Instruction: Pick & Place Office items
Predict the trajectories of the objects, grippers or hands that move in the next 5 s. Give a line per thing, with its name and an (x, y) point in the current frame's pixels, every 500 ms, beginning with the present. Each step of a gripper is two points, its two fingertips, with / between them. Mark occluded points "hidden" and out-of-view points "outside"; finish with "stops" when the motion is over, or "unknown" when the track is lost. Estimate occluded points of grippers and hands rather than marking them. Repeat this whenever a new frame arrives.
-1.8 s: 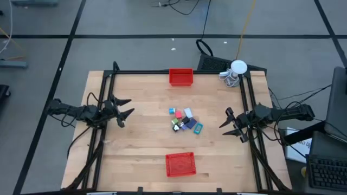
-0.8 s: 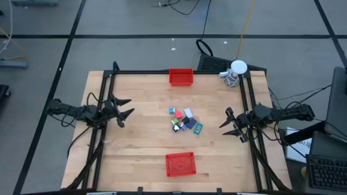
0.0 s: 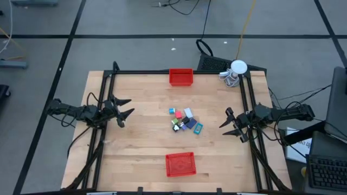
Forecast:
robot's right gripper: (222, 133)/(219, 127) (222, 133)/(219, 127) (222, 133)/(219, 127) (222, 133)/(219, 127) (222, 133)/(219, 127) (222, 130)/(219, 124) (229, 124)/(225, 119) (218, 120)/(217, 114) (204, 126)/(205, 116) (196, 133)/(197, 123) (197, 124)/(201, 116)

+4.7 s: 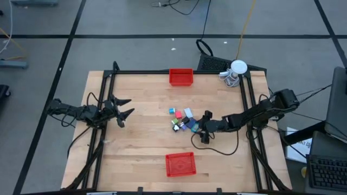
turquoise rectangular box: (196, 127) (199, 119) (199, 119) (199, 120) (200, 123) (201, 125) (201, 125) (200, 122) (196, 115) (192, 110) (188, 113)
robot's left gripper: (132, 100)/(135, 109) (132, 100)/(135, 109) (132, 100)/(135, 109) (132, 100)/(135, 109) (132, 100)/(135, 109) (132, 100)/(135, 109) (132, 100)/(135, 109) (132, 100)/(135, 109) (132, 100)/(135, 109) (130, 97)/(132, 105) (140, 102)/(142, 109)
robot's right gripper: (195, 130)/(197, 120) (197, 122)/(201, 114) (197, 119)/(198, 110) (200, 123)/(199, 114) (200, 130)/(201, 121) (200, 128)/(201, 120) (202, 127)/(203, 120) (202, 123)/(202, 121) (198, 115)/(198, 112) (194, 108)/(194, 106) (189, 113)/(189, 111)

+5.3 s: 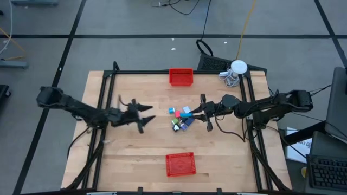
turquoise rectangular box: (186, 115) (187, 119) (187, 122) (187, 122) (184, 108) (175, 75) (176, 77) stops
robot's left gripper: (155, 107)/(158, 116) (181, 116)/(183, 127) (183, 114)/(185, 125) (184, 119)/(185, 123) (179, 105)/(180, 107) (172, 74)/(173, 76) (174, 77)/(175, 78) (173, 79)/(175, 80) (172, 77)/(177, 81) (167, 70)/(172, 76) (166, 75)/(171, 82)
robot's right gripper: (189, 115)/(188, 112) (189, 118)/(189, 116) (191, 122)/(190, 120) (191, 122)/(190, 120) (191, 123)/(190, 119) (190, 116)/(189, 112) (197, 102)/(198, 99) (197, 102)/(198, 99) (197, 102)/(198, 99) (194, 108)/(194, 105) (190, 126)/(190, 118)

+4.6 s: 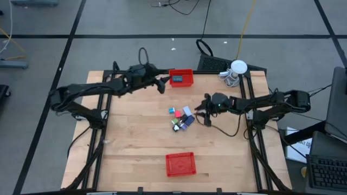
dark blue box: (189, 120) (189, 119) (196, 126) (195, 126) (196, 126) (197, 115) (195, 108) (193, 103) (192, 106) (196, 121) (215, 141)
robot's left gripper: (165, 70)/(170, 76) (167, 76)/(171, 83) (167, 77)/(172, 85) (167, 77)/(172, 85) (167, 78)/(172, 85) (168, 81)/(172, 88) (175, 90)/(179, 97) (182, 95)/(186, 102) (180, 89)/(183, 98) (180, 93)/(183, 102) (182, 98)/(183, 109)
robot's right gripper: (193, 113)/(193, 109) (190, 125)/(190, 116) (195, 130)/(194, 121) (194, 129)/(192, 121) (198, 127)/(196, 120) (199, 116)/(199, 111) (196, 106)/(197, 101) (194, 103)/(195, 98) (192, 106)/(193, 101) (196, 122)/(194, 118) (220, 142)/(213, 138)

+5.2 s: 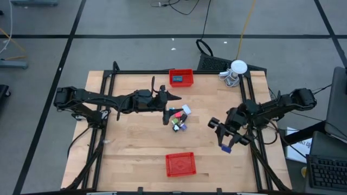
dark blue box: (226, 148) (224, 148) (190, 118) (191, 111) (192, 108) (192, 108) (183, 91) (177, 83) (176, 80) (175, 77) (178, 81)
robot's left gripper: (181, 98)/(183, 108) (181, 99)/(183, 109) (181, 100)/(184, 106) (187, 105)/(190, 110) (188, 105)/(191, 109) (189, 107)/(190, 108) (180, 91)/(181, 92) (176, 82)/(177, 84) (175, 75)/(176, 75) stops
robot's right gripper: (227, 147)/(221, 143) (225, 148)/(219, 144) (191, 119)/(190, 113) (192, 112)/(193, 106) (193, 109)/(194, 103) (193, 109)/(194, 103) (195, 108)/(198, 100) (205, 115)/(204, 109) (209, 116)/(208, 112) stops

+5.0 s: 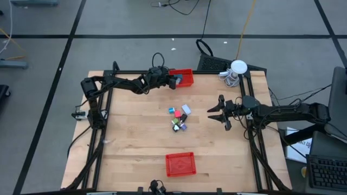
pale lavender box: (186, 109) (186, 109) (186, 109) (186, 109) (185, 108) (185, 108) (185, 108) (184, 108) (184, 109) (192, 110) (200, 111)
robot's left gripper: (174, 76)/(177, 77) (172, 70)/(175, 72) (155, 83)/(156, 88) (151, 89)/(152, 94) (151, 91)/(153, 95) (151, 90)/(152, 94) (154, 91)/(155, 95) (157, 93)/(158, 96) stops
robot's right gripper: (208, 115)/(207, 110) (208, 115)/(207, 110) (202, 110)/(203, 106) (192, 111)/(193, 107) (186, 112)/(188, 106) (184, 109)/(188, 102) (185, 112)/(189, 104) (188, 105)/(193, 99) (183, 107)/(187, 100) (191, 109)/(195, 102) (204, 109)/(209, 103)

